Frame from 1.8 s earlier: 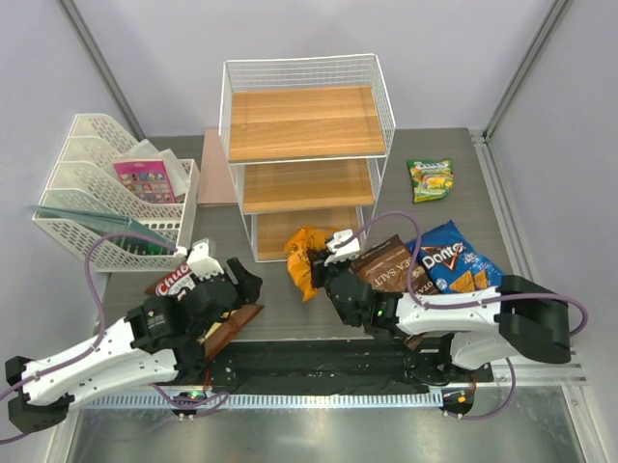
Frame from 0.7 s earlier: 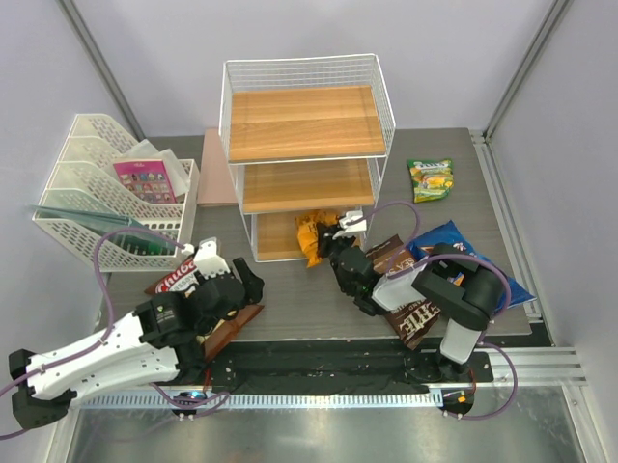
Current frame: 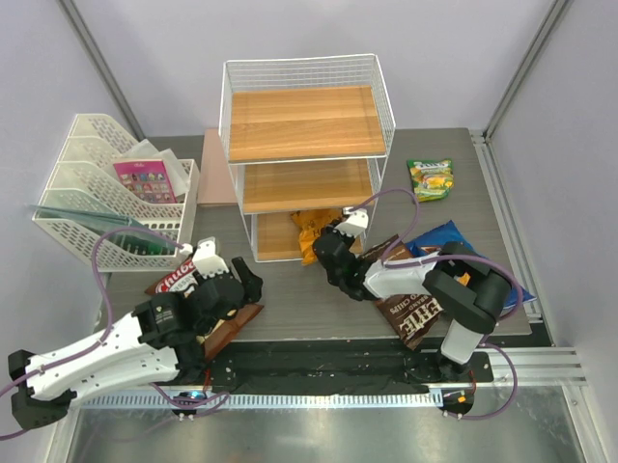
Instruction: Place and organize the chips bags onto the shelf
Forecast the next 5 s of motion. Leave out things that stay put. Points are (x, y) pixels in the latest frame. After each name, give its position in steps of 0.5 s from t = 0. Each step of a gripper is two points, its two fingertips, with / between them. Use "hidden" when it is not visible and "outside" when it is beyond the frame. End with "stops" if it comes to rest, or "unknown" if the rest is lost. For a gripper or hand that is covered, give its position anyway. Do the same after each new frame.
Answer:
robot's left gripper: (237, 285)/(261, 279) (231, 284)/(255, 278) (230, 284)/(254, 278) (227, 286)/(249, 279) (227, 286)/(250, 280) (232, 289)/(256, 283) (233, 289)/(256, 283) (235, 288)/(258, 282) (237, 288)/(260, 282) (244, 289)/(271, 285) (296, 299)/(324, 303)
robot's right gripper: (326, 229)/(326, 229) (322, 231)/(322, 231) (303, 250)/(313, 254) (306, 262)/(306, 262) (317, 256)/(317, 256) (329, 244)/(329, 244) (325, 242)/(326, 242) (313, 234)/(326, 244) (316, 247)/(335, 258) (319, 264)/(341, 270) (387, 263)/(410, 271)

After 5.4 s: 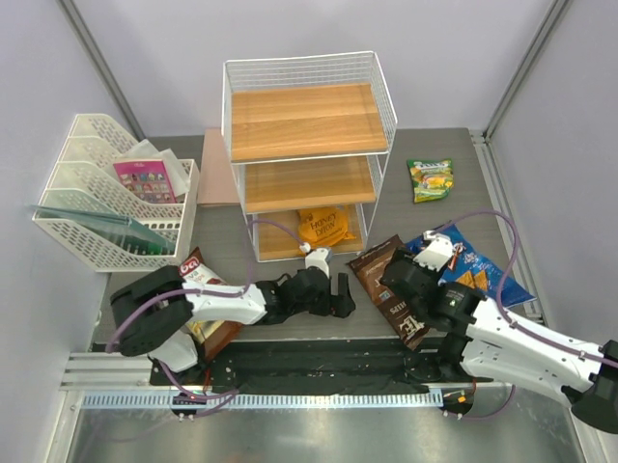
brown Kettle sea salt chips bag: (396, 290) (396, 290) (391, 288) (381, 300) (380, 311) (381, 312) (380, 311) (373, 309) (377, 309) (371, 314) (364, 319)
robot's left gripper: (327, 301)/(354, 305) (345, 304)/(372, 309) (337, 307)/(363, 311) (330, 308)/(356, 312) (327, 307)/(354, 311) (335, 309)/(361, 313) (338, 309)/(364, 313) (345, 310)/(369, 314) (360, 315)/(375, 318) (356, 326)/(356, 326) (343, 319)/(343, 319)
robot's right gripper: (389, 267)/(414, 276) (393, 279)/(418, 291) (379, 288)/(403, 297) (360, 303)/(384, 308) (362, 308)/(365, 309) (386, 295)/(386, 295) (385, 304)/(385, 304) (370, 309)/(370, 309) (375, 312)/(375, 312) (363, 298)/(365, 298) (361, 306)/(374, 307)

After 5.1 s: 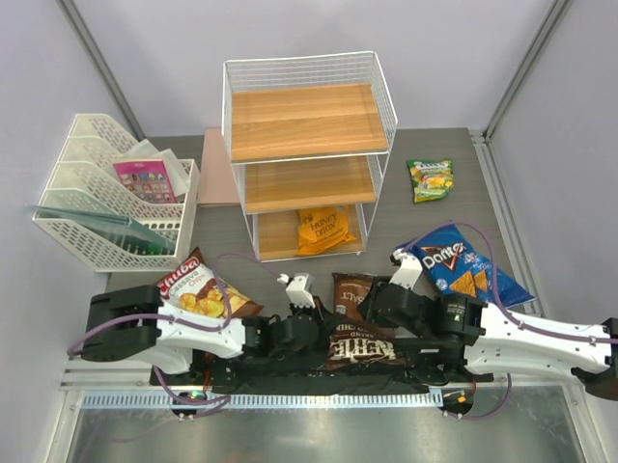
brown Kettle sea salt chips bag: (363, 320) (348, 317) (334, 321) (332, 316) (337, 315) (354, 311) (360, 305) (361, 304) (361, 306) (359, 309) (354, 312)
robot's left gripper: (339, 317)/(339, 317) (320, 313)/(320, 313) (306, 323)/(306, 323) (304, 320)/(304, 320) (308, 312)/(308, 312) (351, 327)/(351, 327) (348, 314)/(348, 314) (348, 313)/(348, 313) (351, 318)/(351, 318) (355, 324)/(356, 324) (354, 328)/(354, 328)
robot's right gripper: (359, 308)/(373, 309) (351, 320)/(367, 321) (356, 320)/(373, 322) (359, 319)/(376, 321) (345, 333)/(364, 334) (367, 323)/(385, 327) (371, 329)/(392, 334) (369, 341)/(393, 347) (370, 333)/(394, 344) (369, 322)/(392, 334) (363, 326)/(387, 339)

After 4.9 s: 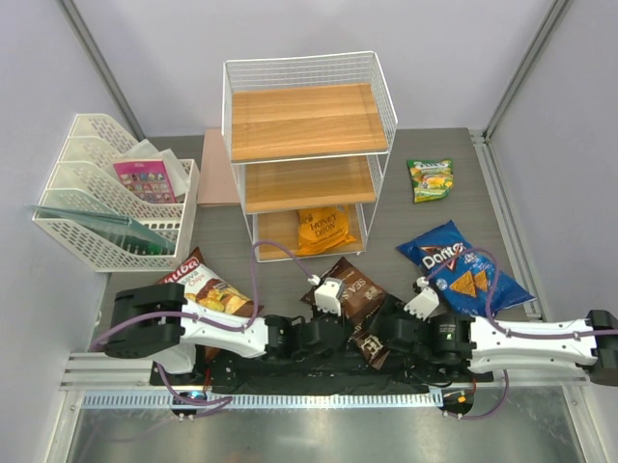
brown Kettle sea salt chips bag: (355, 311) (351, 315) (348, 318) (347, 317) (349, 310) (357, 298) (361, 260) (353, 227) (341, 196) (331, 186) (325, 193)
robot's left gripper: (354, 327)/(354, 327) (355, 332)/(355, 332) (357, 341)/(357, 341) (351, 341)/(351, 341) (328, 331)/(351, 339) (293, 322)/(318, 324) (278, 324)/(303, 324) (277, 324)/(302, 325) (273, 321)/(297, 321) (268, 320)/(291, 320) (265, 320)/(288, 320)
robot's right gripper: (365, 324)/(388, 337) (362, 321)/(385, 335) (359, 321)/(377, 329) (359, 322)/(360, 322) (358, 317)/(358, 317) (358, 290)/(358, 290) (360, 243)/(360, 243) (339, 210)/(339, 210) (340, 175)/(340, 175) (337, 178)/(337, 178) (339, 197)/(339, 197)

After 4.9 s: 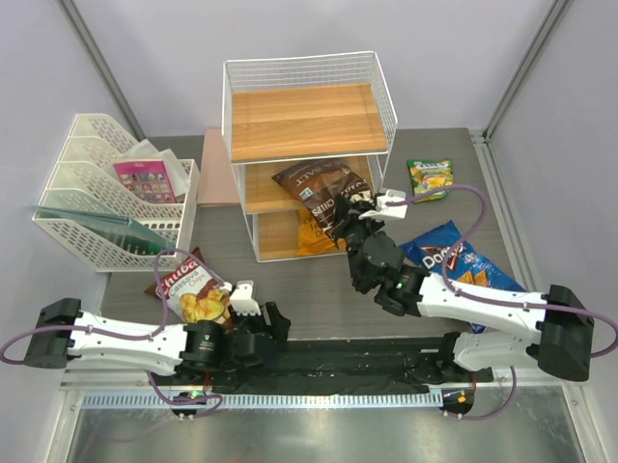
brown Kettle sea salt chips bag: (325, 193) (321, 195) (325, 193) (326, 188) (326, 184) (329, 182) (334, 176) (334, 175) (334, 175) (339, 184) (342, 197)
robot's left gripper: (266, 320)/(289, 320) (263, 320)/(286, 319) (263, 320)/(286, 320) (265, 321)/(288, 321) (264, 320)/(286, 320) (263, 321)/(286, 321) (263, 321)/(284, 321) (260, 322)/(281, 322) (260, 324)/(281, 324) (272, 315)/(299, 317) (286, 315)/(315, 319)
robot's right gripper: (341, 195)/(341, 195) (337, 206)/(337, 206) (344, 194)/(344, 194) (355, 168)/(355, 168) (338, 184)/(338, 184) (342, 182)/(342, 182) (342, 177)/(342, 177) (339, 172)/(341, 174) (332, 174)/(349, 189) (361, 204)/(382, 220) (377, 222)/(394, 232)

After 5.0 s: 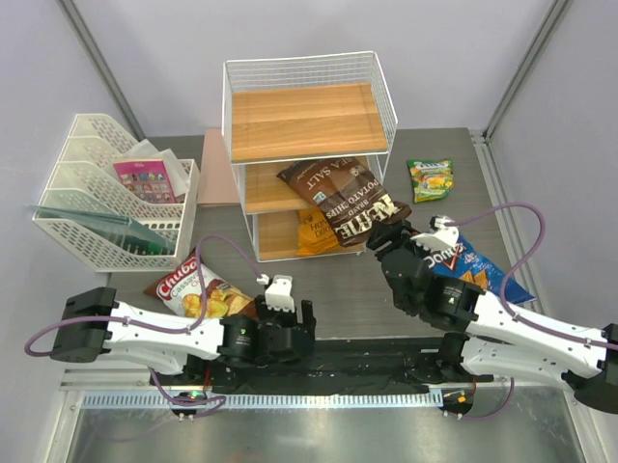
brown Kettle sea salt chips bag: (342, 197) (334, 190) (332, 189) (329, 186) (326, 184) (326, 184) (326, 183) (326, 182) (329, 178) (331, 177) (333, 172)
robot's left gripper: (286, 315)/(315, 319) (275, 317)/(303, 319) (274, 319)/(302, 321) (264, 321)/(291, 322) (262, 321)/(290, 323) (264, 319)/(293, 321) stops
robot's right gripper: (376, 222)/(394, 232) (365, 215)/(365, 215) (363, 214)/(363, 214) (352, 200)/(352, 200) (354, 197)/(362, 205) (341, 225)/(364, 226) (300, 232)/(329, 217) (288, 211)/(317, 193) (296, 191)/(315, 180) (313, 183)/(313, 183) (316, 178)/(316, 178)

